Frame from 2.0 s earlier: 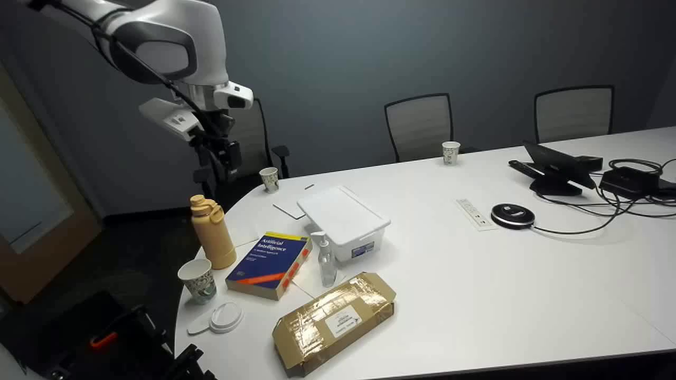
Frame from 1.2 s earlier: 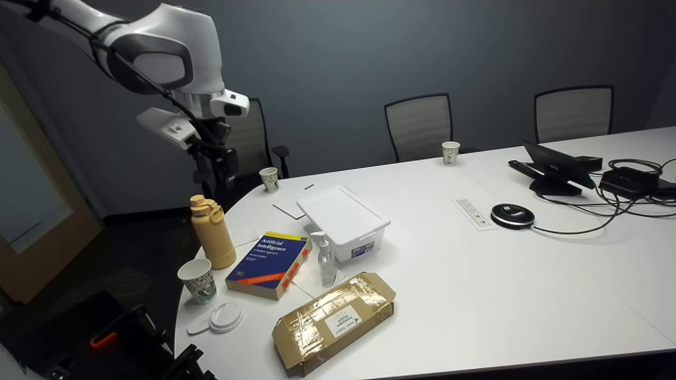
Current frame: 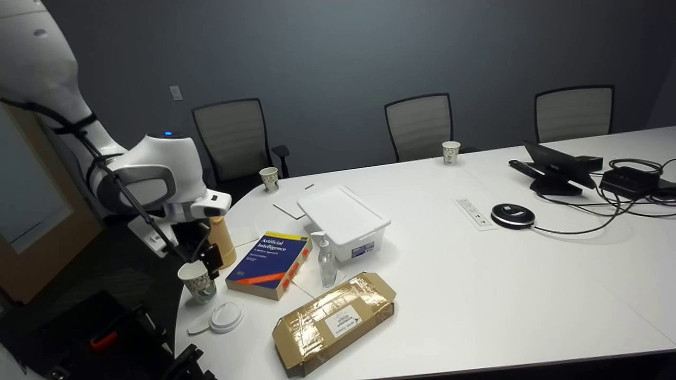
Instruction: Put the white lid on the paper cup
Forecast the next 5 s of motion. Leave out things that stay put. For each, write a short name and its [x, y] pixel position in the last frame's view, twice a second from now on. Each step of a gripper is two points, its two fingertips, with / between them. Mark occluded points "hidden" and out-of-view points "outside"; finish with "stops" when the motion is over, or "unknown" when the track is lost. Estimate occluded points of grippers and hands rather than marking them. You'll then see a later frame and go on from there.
gripper: [215, 276]/[196, 261] [204, 301]/[184, 285] [209, 314]/[186, 299] [213, 312]/[188, 299] [217, 313]/[191, 303] [222, 312]/[196, 304] [224, 313]/[199, 305] [221, 314]/[204, 308] [215, 313]/[213, 312] [219, 315]/[214, 313] [232, 318]/[213, 312]

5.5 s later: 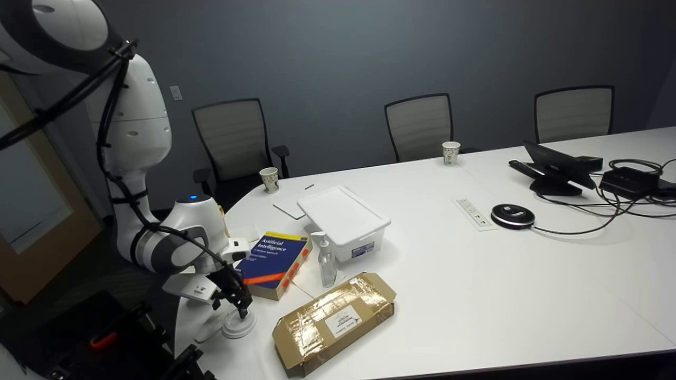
white plastic cup lid: [239, 323] [239, 323] [239, 323] [239, 323] [238, 322] [238, 322] [240, 321] [241, 309] [237, 287] [217, 273] [191, 262]
gripper: [244, 314]/[219, 307] [242, 311]/[218, 305] [240, 314]/[216, 307] [240, 318]/[217, 311] [237, 319]/[225, 315] [233, 317]/[231, 317] [233, 316]/[232, 316] [236, 303]/[235, 303] [234, 281]/[233, 280] [213, 267]/[212, 267] [185, 254]/[184, 254]

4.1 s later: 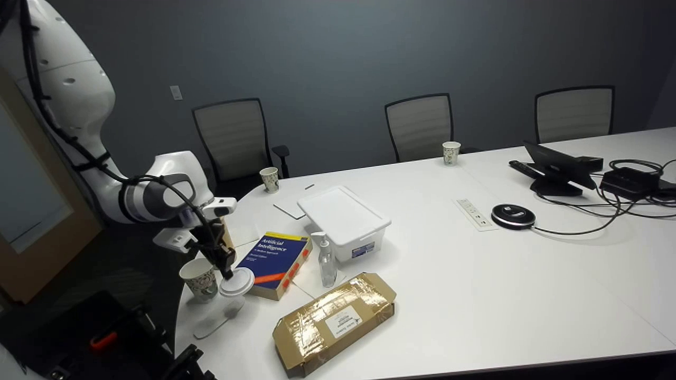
white plastic cup lid: [237, 281] [210, 270] [184, 259] [172, 260] [176, 261] [184, 261] [192, 261] [196, 263] stops
gripper: [230, 276]/[229, 276] [207, 263]/[206, 263] [177, 253]/[176, 253] [163, 255]/[162, 255] [169, 255]/[168, 255] [176, 257]/[175, 256] [183, 257]/[182, 257] [188, 258]/[187, 258] stops

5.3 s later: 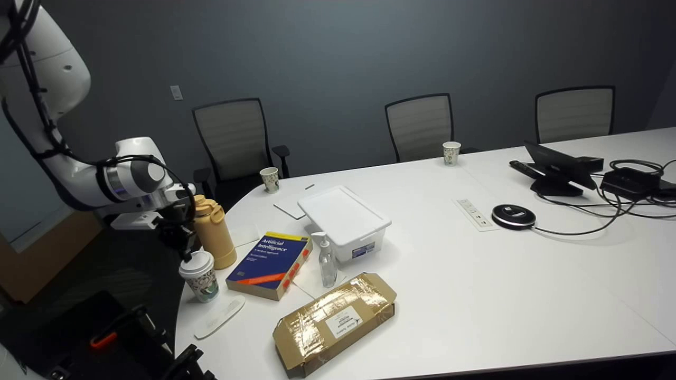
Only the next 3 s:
gripper: [188, 259]/[187, 259] [187, 260]/[186, 260] [187, 260]/[182, 260] [193, 259]/[175, 258] [195, 256]/[173, 256] [203, 250]/[183, 246] [209, 244]/[191, 238]

